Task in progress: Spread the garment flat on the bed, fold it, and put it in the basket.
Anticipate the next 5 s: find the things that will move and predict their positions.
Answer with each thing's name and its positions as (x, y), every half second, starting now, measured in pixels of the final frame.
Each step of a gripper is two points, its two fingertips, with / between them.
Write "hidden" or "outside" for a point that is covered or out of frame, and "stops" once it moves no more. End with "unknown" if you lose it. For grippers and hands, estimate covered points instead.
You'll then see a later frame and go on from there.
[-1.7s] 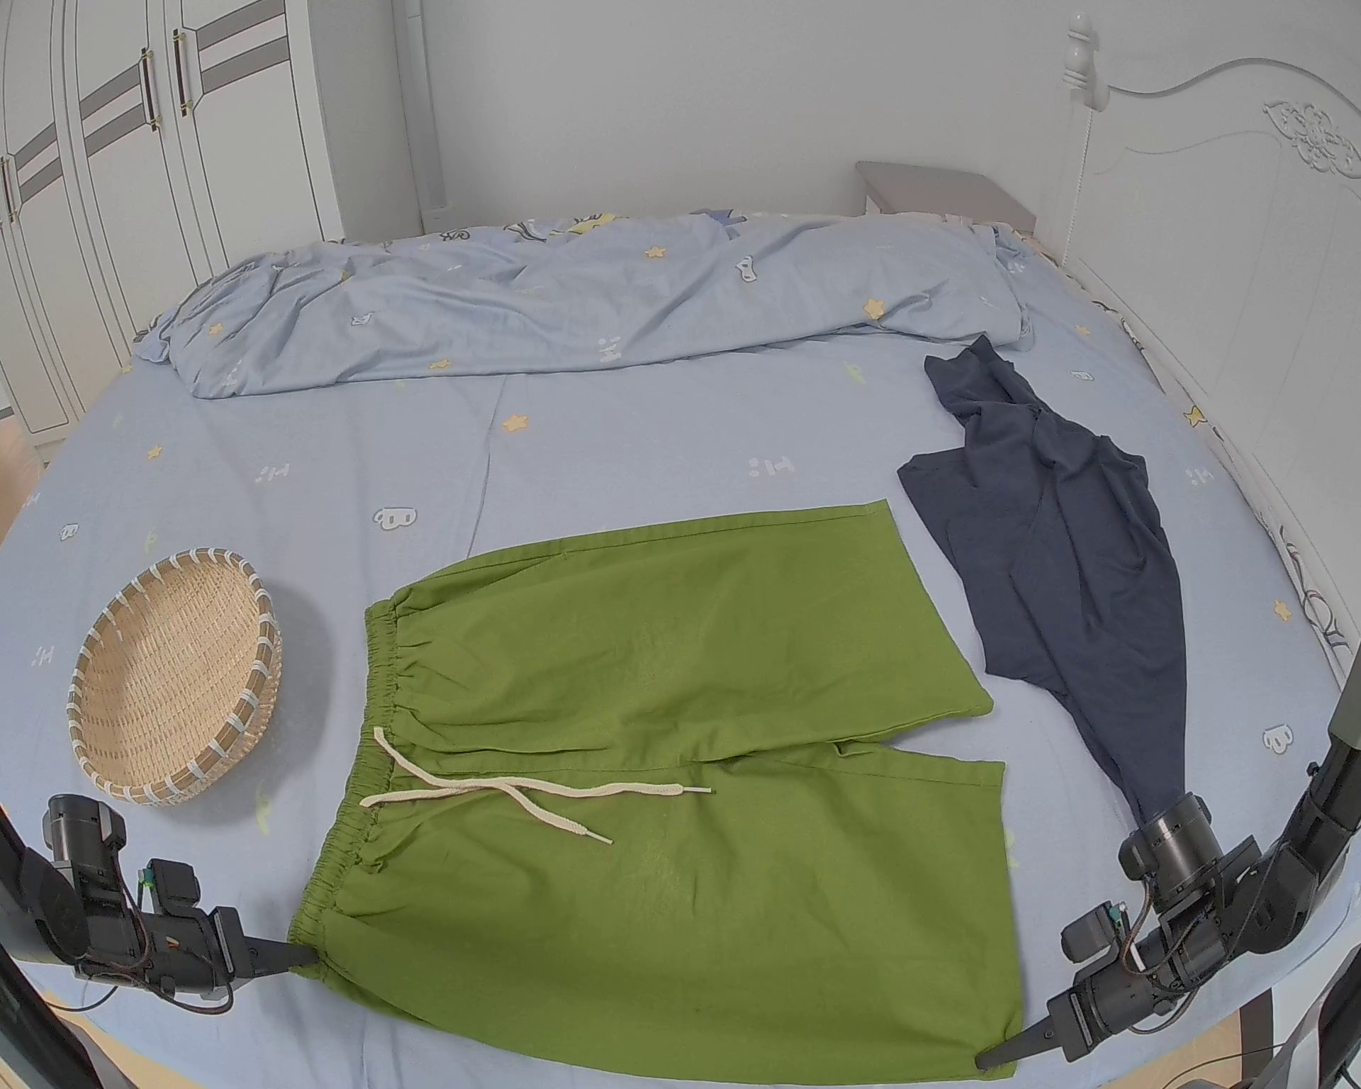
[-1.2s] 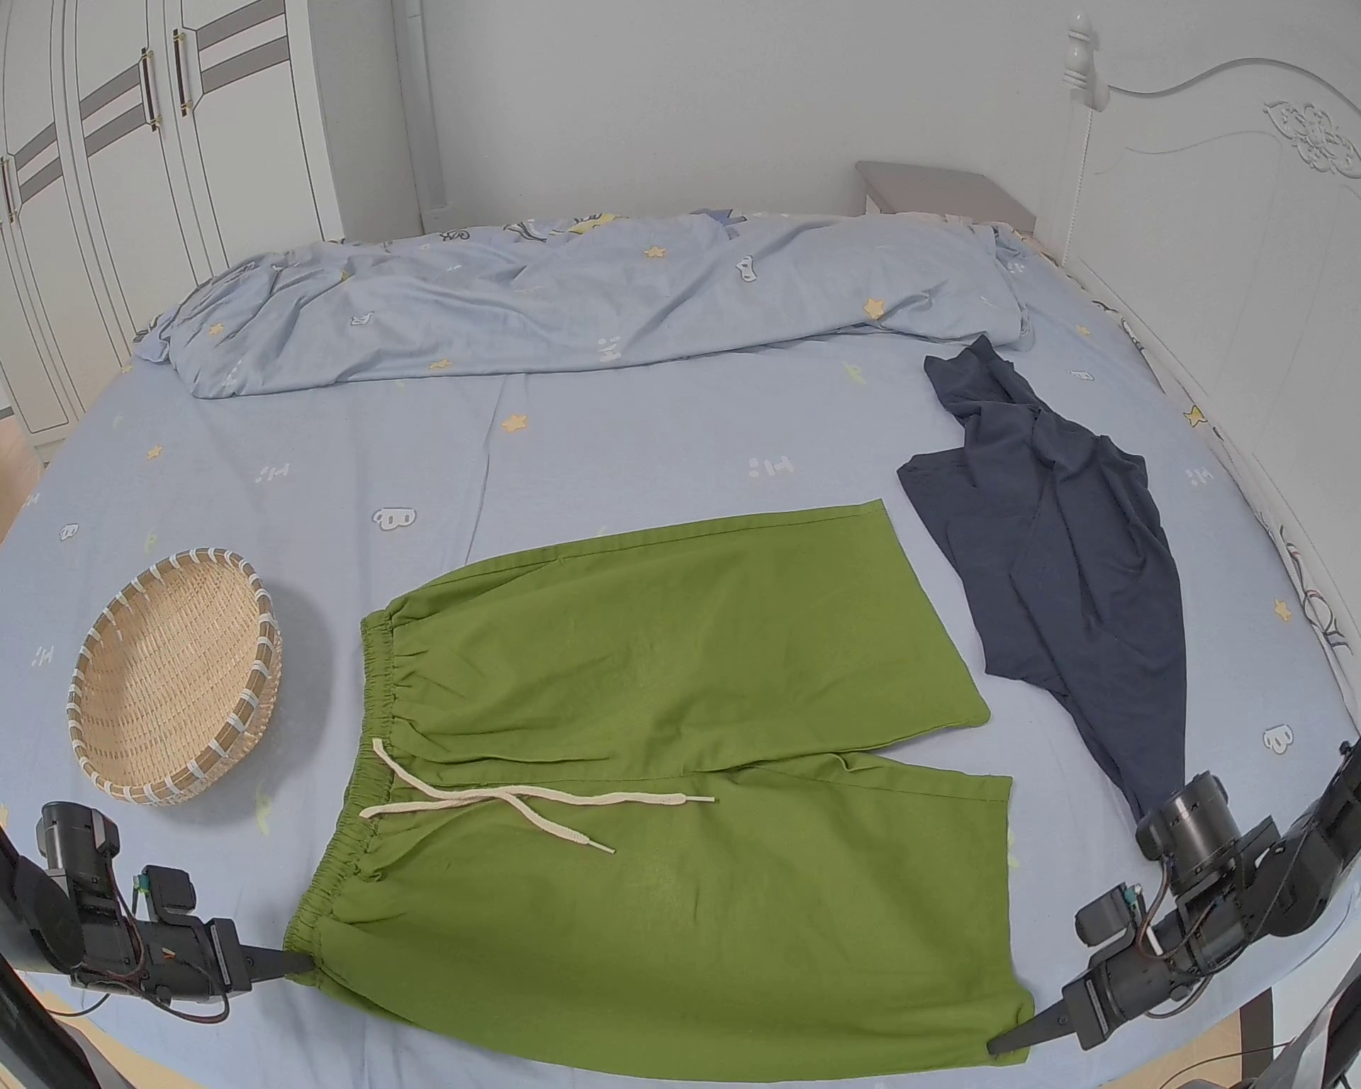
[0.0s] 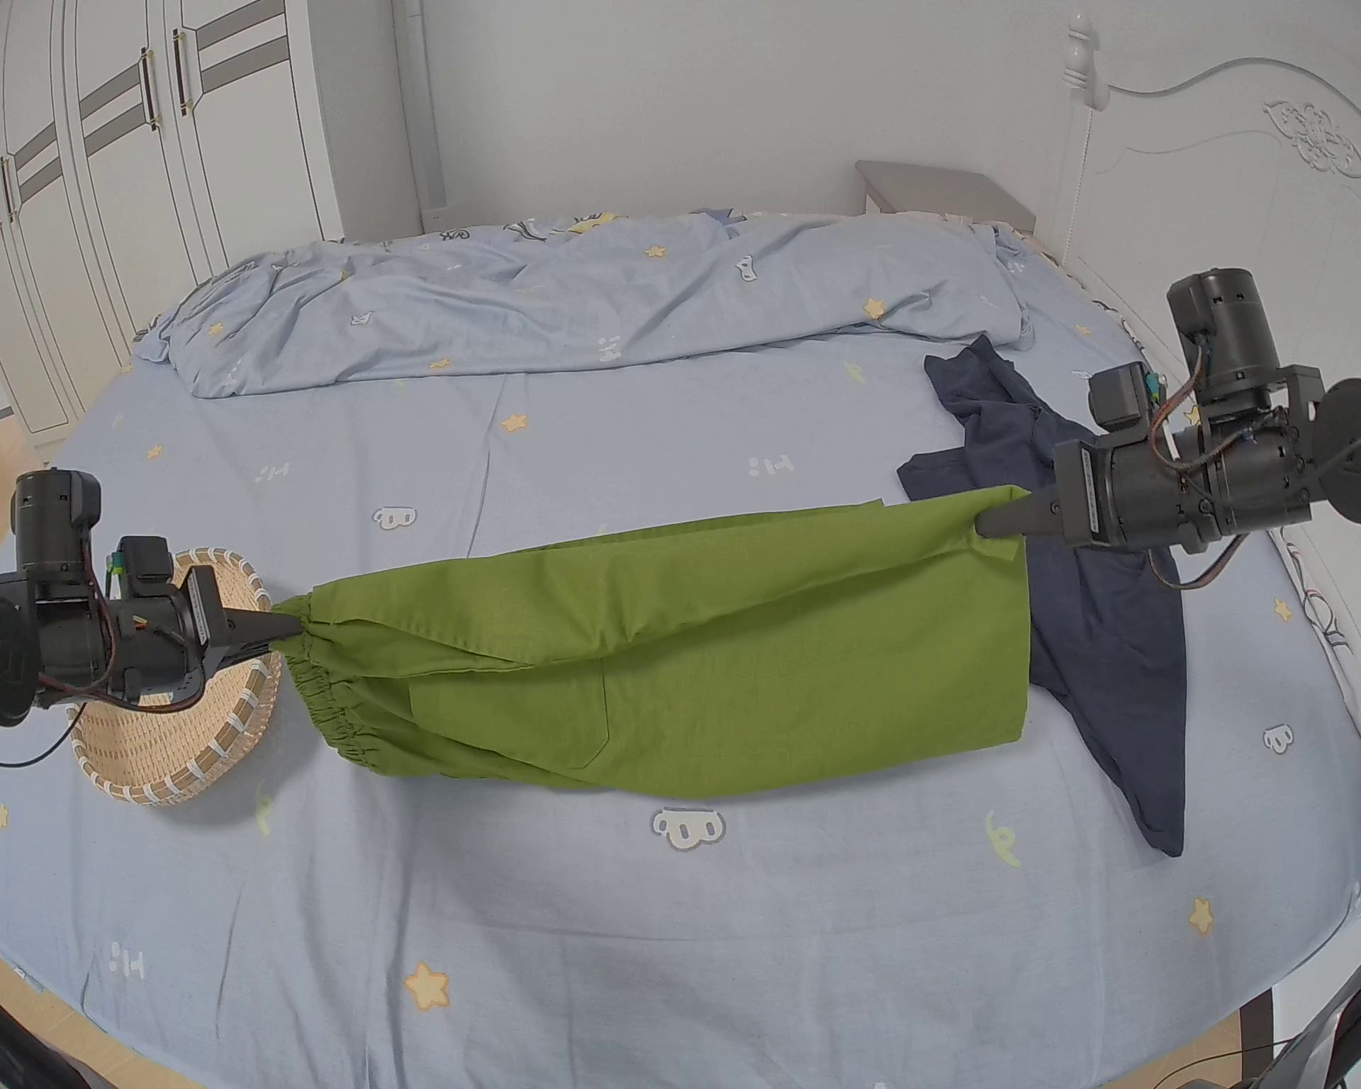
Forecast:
green shorts: (685, 649) (688, 633) (684, 620) (671, 619) (668, 634) (669, 632) (670, 641) (669, 648) stops
robot's left gripper: (292, 629)/(297, 624) (310, 628)/(315, 623) (310, 600)/(315, 596) (304, 585)/(309, 581) (319, 592)/(324, 588) (336, 591)/(341, 587) (333, 618)/(339, 613) (334, 628)/(339, 624) (338, 633)/(343, 629) (345, 619)/(350, 615) (339, 633)/(390, 597)
robot's right gripper: (980, 526)/(985, 527) (983, 470)/(988, 471) (976, 452)/(981, 453) (963, 465)/(968, 466) (956, 500)/(961, 501) (941, 490)/(946, 491) (936, 506)/(941, 507) (925, 524)/(930, 525) (918, 535)/(923, 535) (914, 544)/(919, 544) (873, 546)/(940, 550)

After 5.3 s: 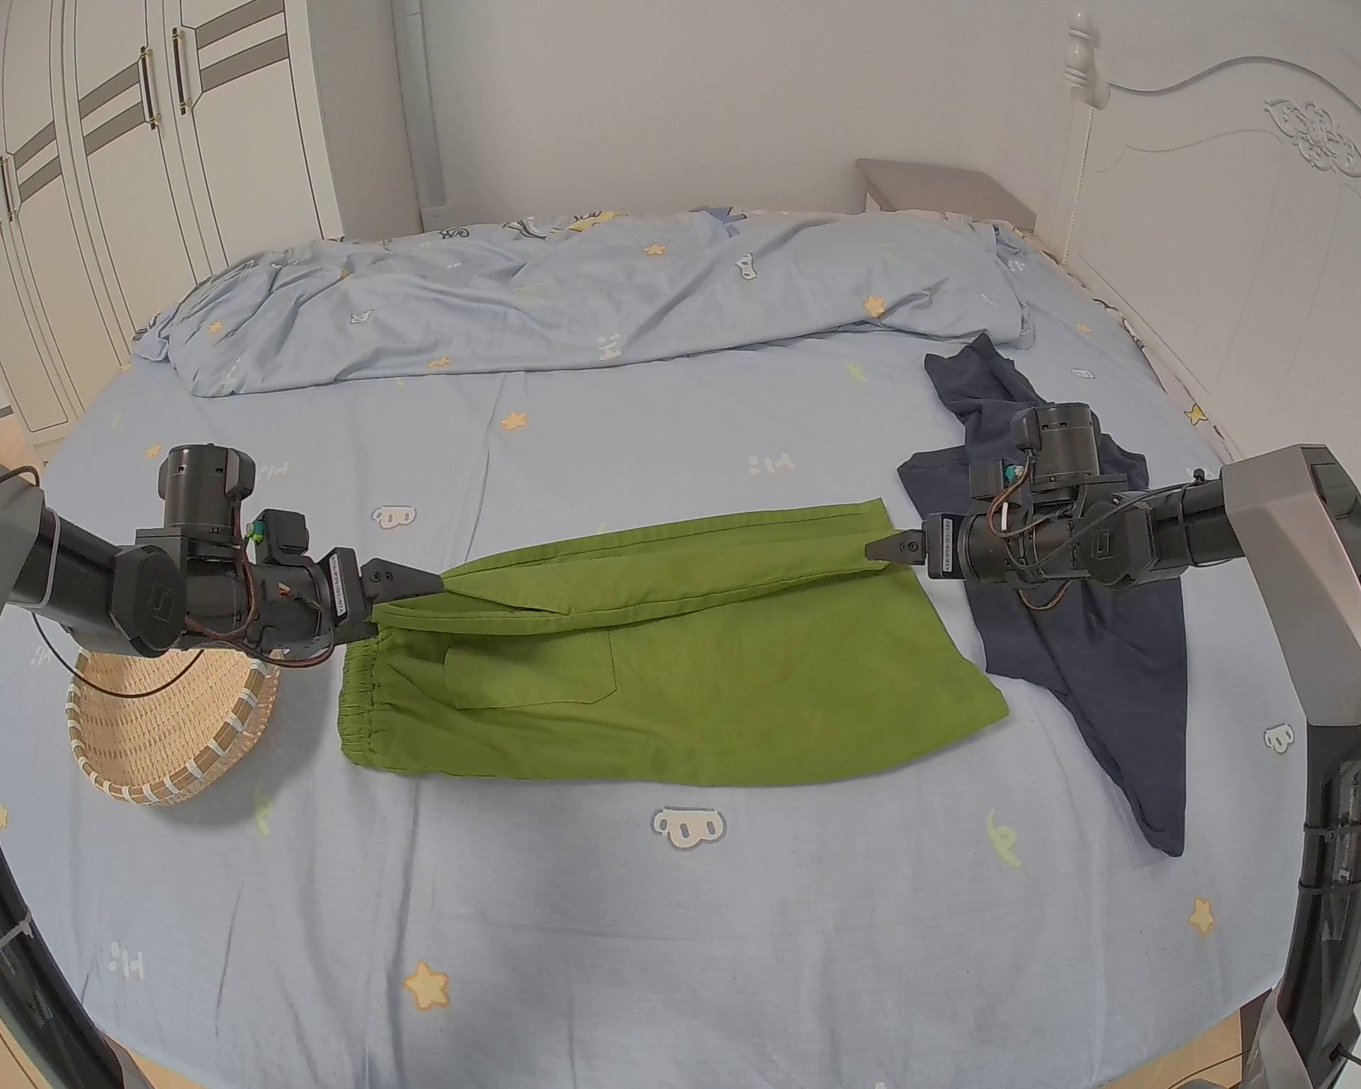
robot's left gripper: (374, 623)/(438, 585) (387, 552)/(450, 505) (374, 548)/(435, 495) (336, 609)/(399, 556) (344, 680)/(404, 644) (371, 683)/(429, 647) (393, 683)/(420, 662) (392, 658)/(400, 652) (384, 636)/(391, 630) stops
robot's right gripper: (870, 551)/(939, 555) (870, 558)/(940, 562) (886, 549)/(956, 562) (928, 565)/(992, 587) (934, 569)/(992, 595) (933, 573)/(990, 598) (931, 575)/(989, 600) (928, 587)/(985, 612) (901, 637)/(961, 659) (882, 672)/(943, 691) (876, 687)/(936, 703)

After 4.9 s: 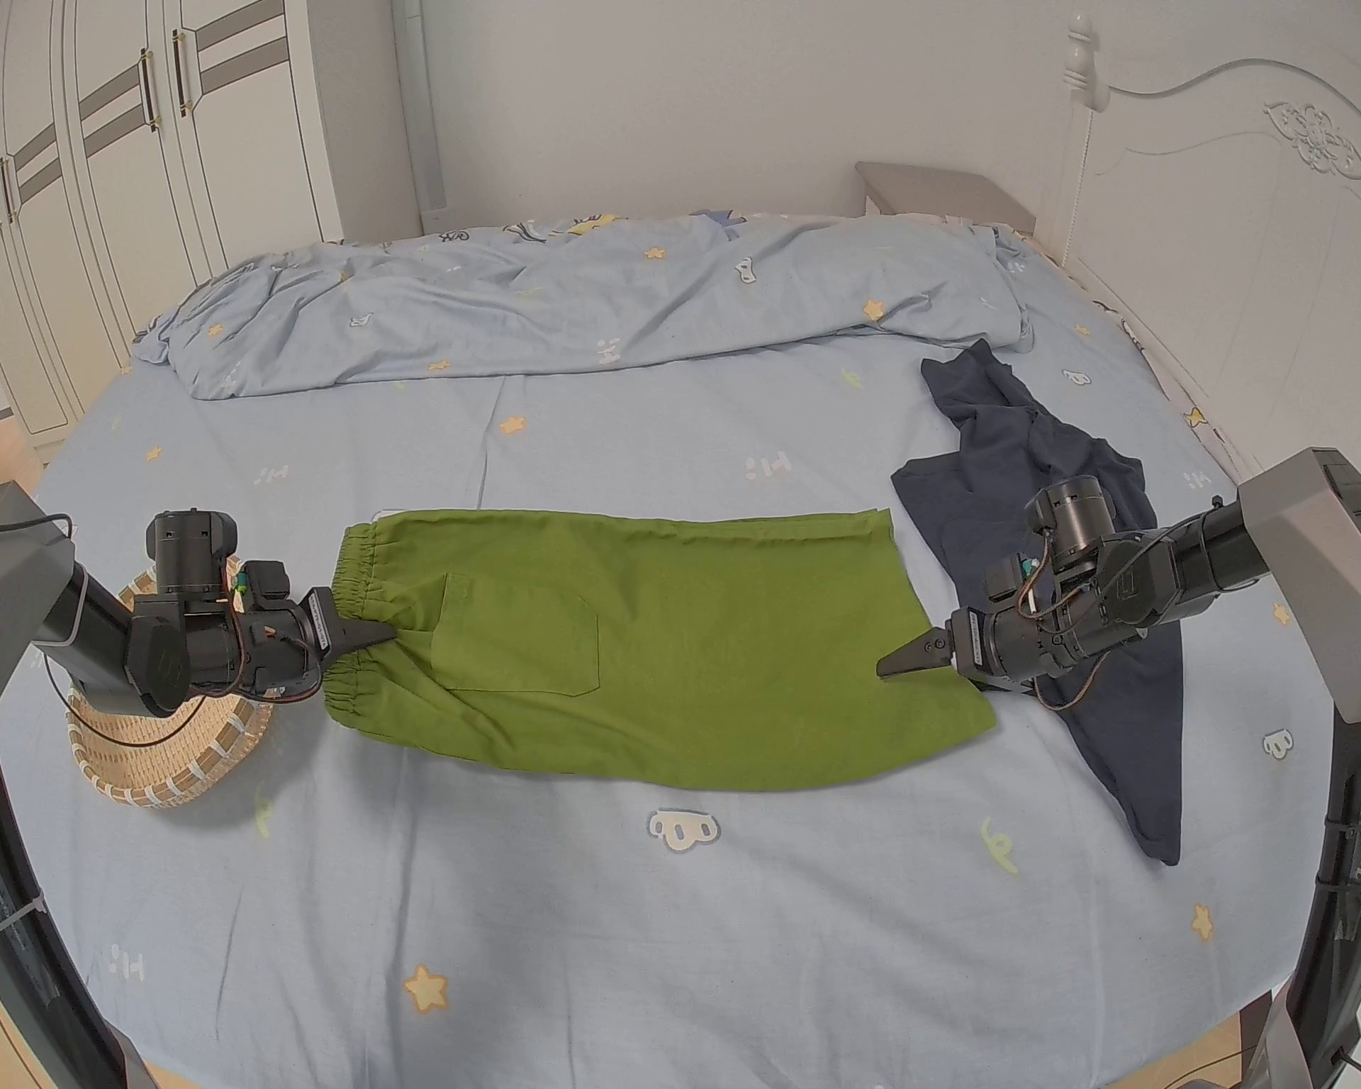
green shorts: (655, 644) (655, 644) (655, 644) (655, 643) (661, 646) (659, 697) (646, 802) (643, 858) (633, 868) (620, 870) (593, 869)
robot's left gripper: (383, 636)/(390, 629) (383, 636)/(390, 630) (383, 637)/(390, 630) (382, 636)/(390, 629) (383, 635)/(390, 629) (354, 704)/(363, 699) (317, 778)/(325, 776) (309, 828)/(317, 827) (312, 830)/(321, 829) (311, 813)/(322, 811) (217, 788)/(228, 787)
robot's right gripper: (875, 688)/(936, 704) (880, 681)/(939, 698) (912, 676)/(921, 679) (916, 661)/(922, 663) (945, 627)/(950, 628) (951, 674)/(956, 676) (977, 852)/(983, 851) (992, 914)/(998, 912) (960, 913)/(1031, 892) (972, 765)/(1054, 750) (994, 735)/(1078, 720)

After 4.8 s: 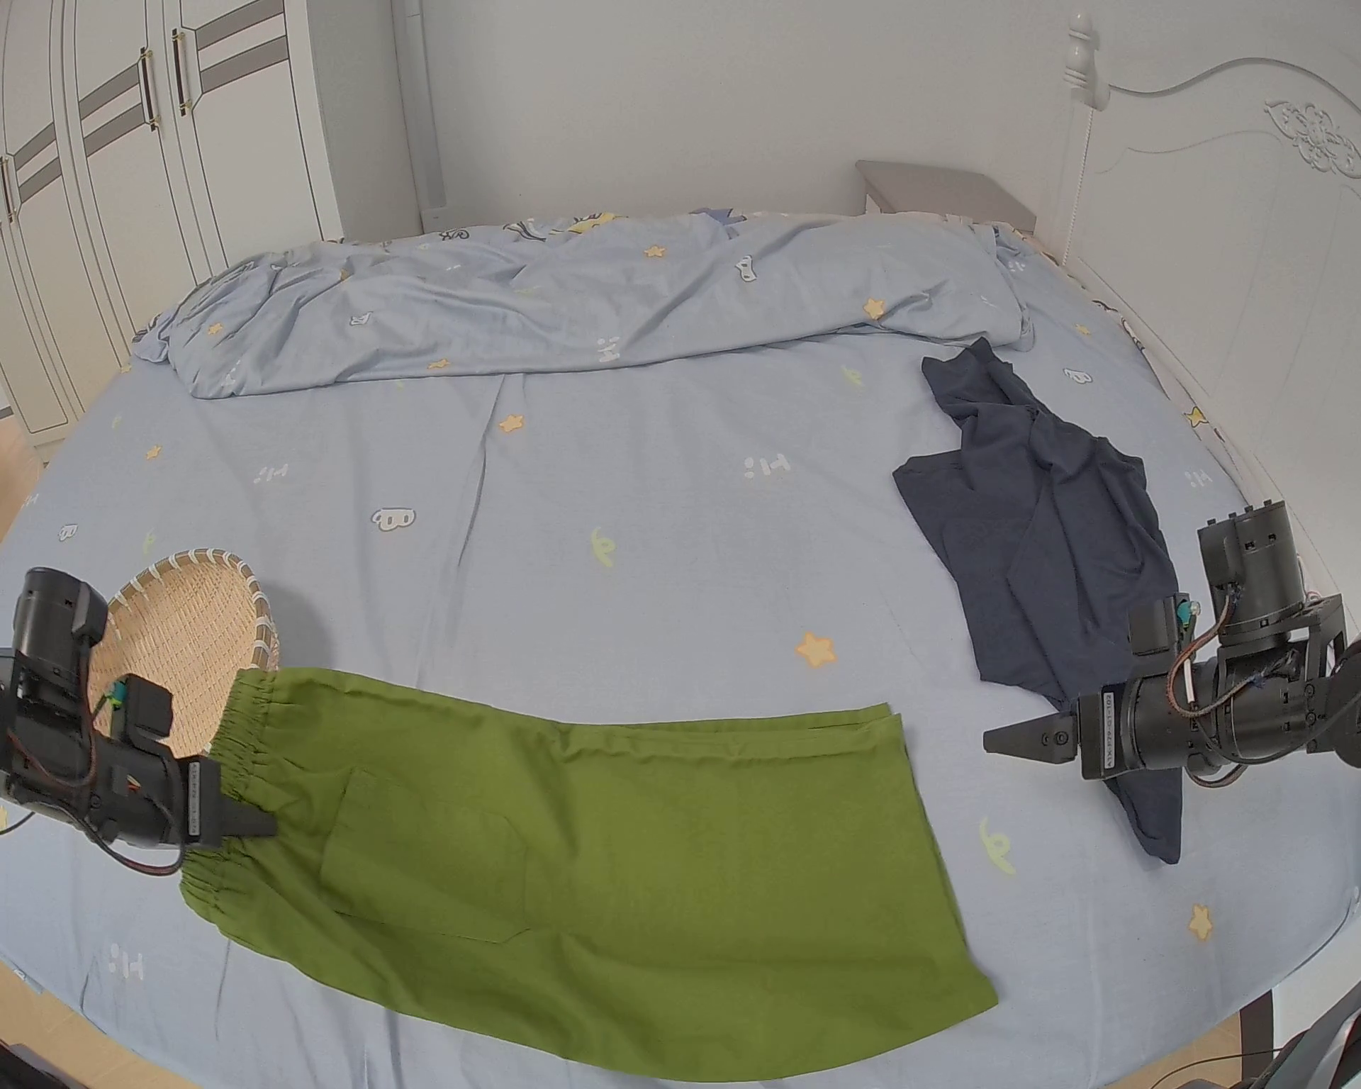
green shorts: (602, 874) (581, 862) (598, 855) (664, 867) (712, 884) (734, 894) (751, 895) stops
robot's left gripper: (262, 824)/(274, 824) (251, 772)/(263, 771) (398, 739)/(416, 740) (628, 786)/(652, 792) (770, 810)/(794, 814) (831, 818)/(918, 825) (847, 801)/(1004, 788) (652, 755)/(774, 711) (535, 851)/(617, 837) (577, 886)/(655, 875) (640, 894)/(721, 883)
robot's right gripper: (988, 741)/(1072, 726) (997, 732)/(1080, 716) (997, 732)/(1081, 717) (996, 733)/(1080, 718) (990, 747)/(1074, 730) (987, 755)/(1071, 737) (985, 760)/(1069, 742) (954, 790)/(1041, 763) (947, 795)/(1035, 768) stops

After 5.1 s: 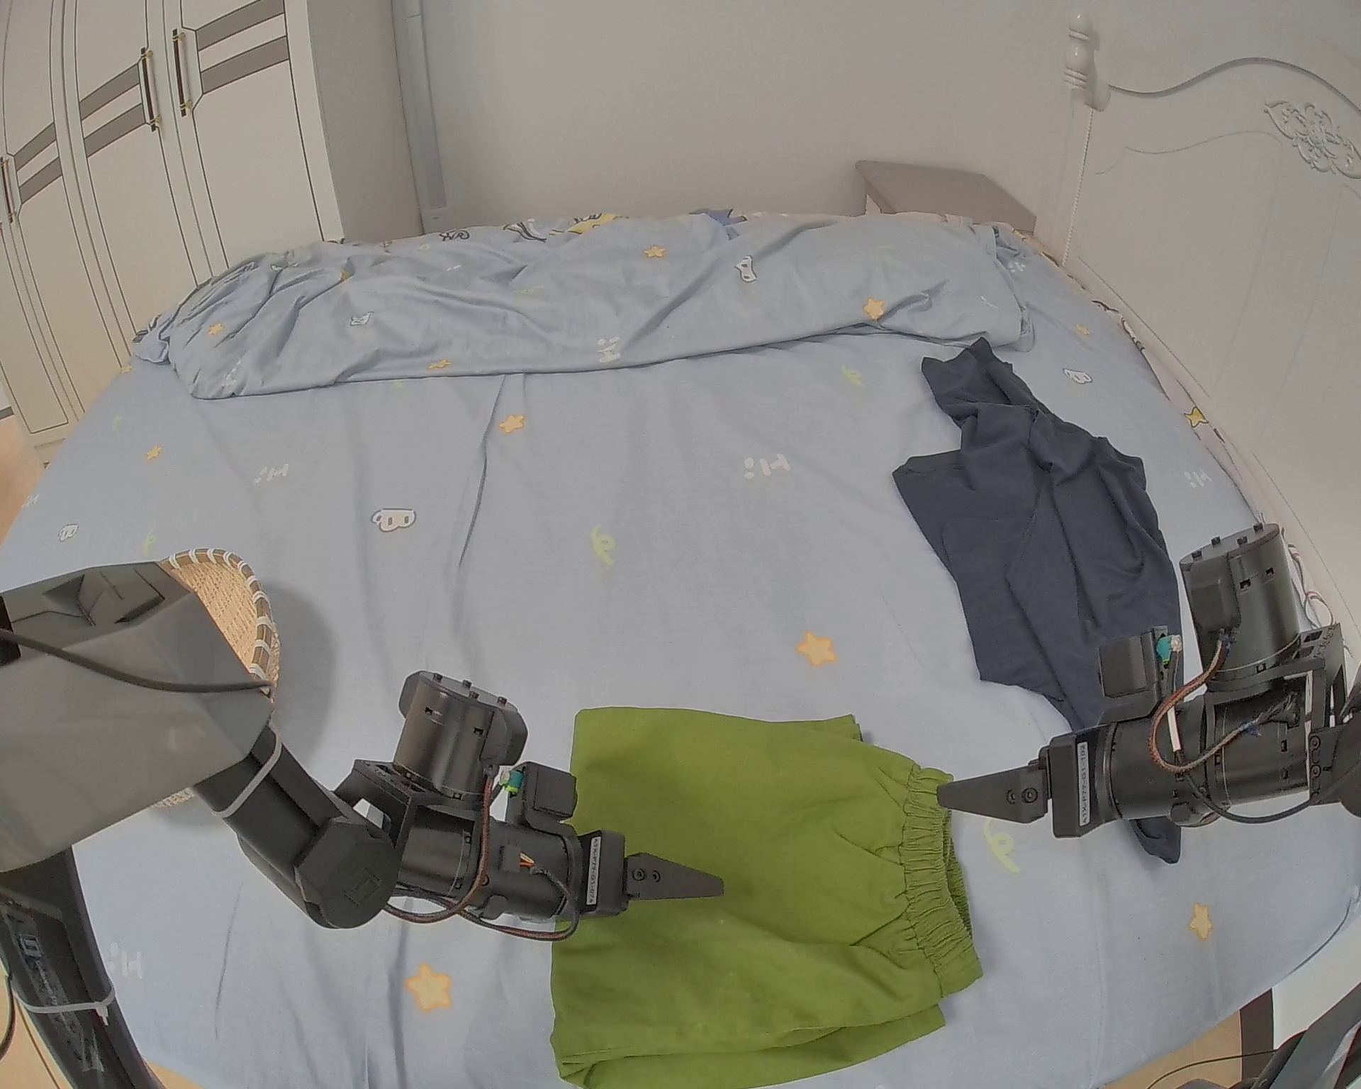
green shorts: (755, 895) (658, 859) (561, 823) (550, 818) (566, 841) (576, 832) (615, 759) (463, 609) (392, 585) (374, 647) (353, 661)
robot's left gripper: (643, 895)/(718, 885) (630, 870)/(637, 869) (518, 789)/(526, 787) (516, 775)/(523, 773) (541, 803)/(549, 801) (554, 813)/(561, 813) (600, 713)/(608, 717) (404, 473)/(410, 473) (306, 485)/(311, 483) (298, 617)/(304, 615) (299, 690)/(305, 688)

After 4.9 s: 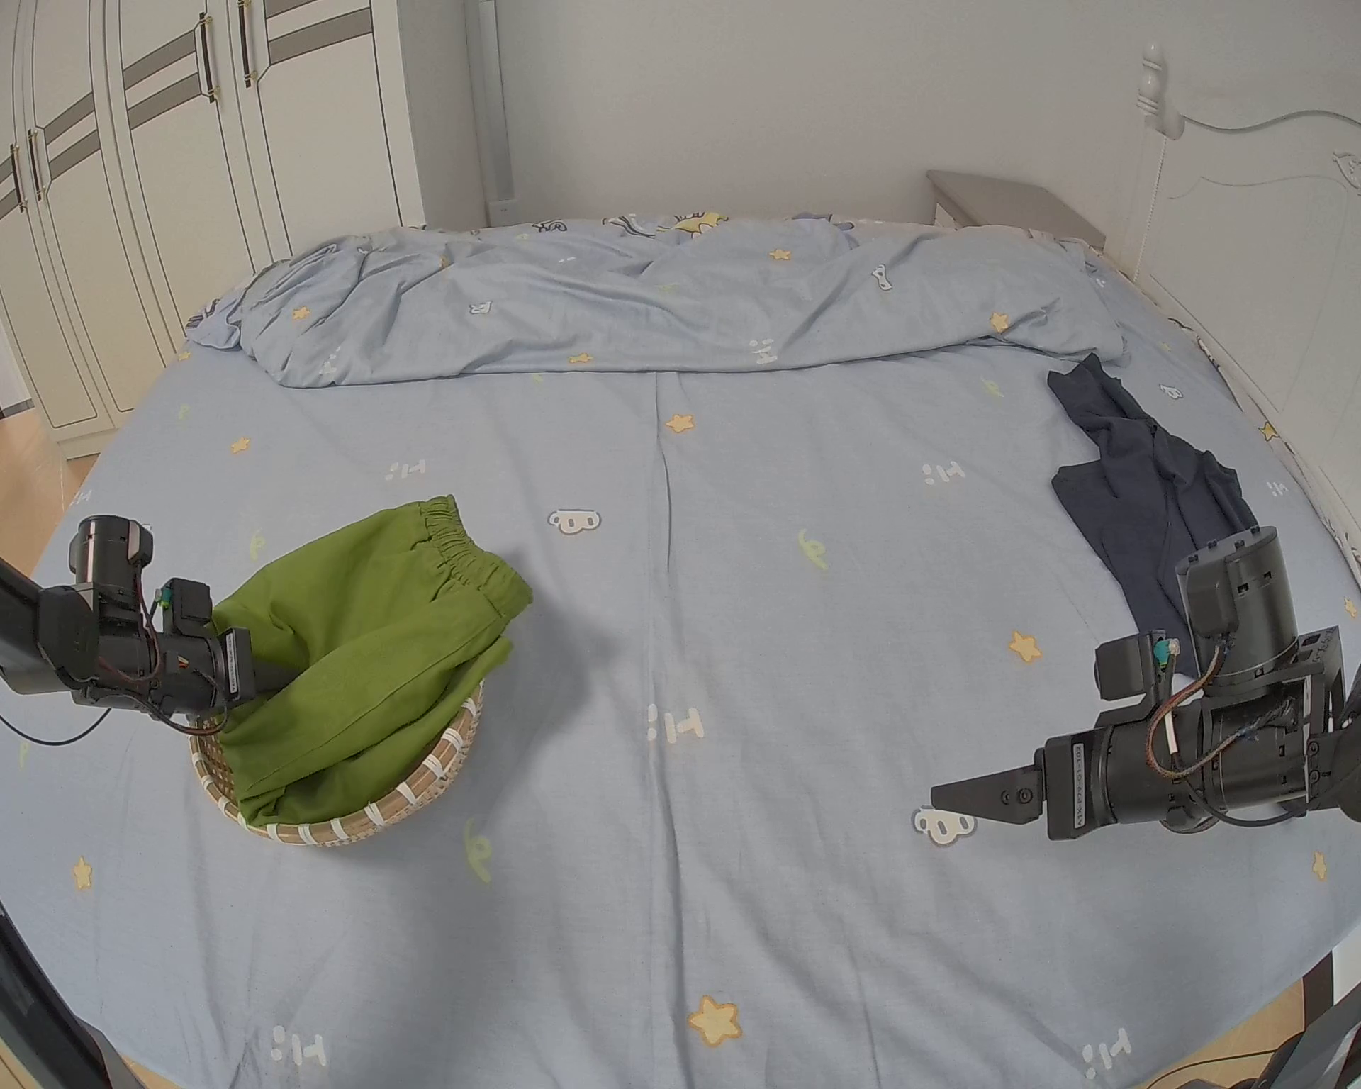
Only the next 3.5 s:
robot's left gripper: (297, 679)/(302, 677) (295, 718)/(301, 716) (249, 692)/(314, 680) (172, 618)/(244, 615) (76, 695)/(158, 752) (119, 944)/(232, 1070) (44, 905)/(136, 952) (60, 913)/(157, 964)
robot's right gripper: (937, 796)/(1026, 774) (937, 797)/(1026, 775) (937, 797)/(1026, 773) (945, 798)/(1033, 767) (1062, 846)/(1134, 764) (1228, 926)/(1292, 816) (1247, 939)/(1324, 867) (1263, 907)/(1338, 858)

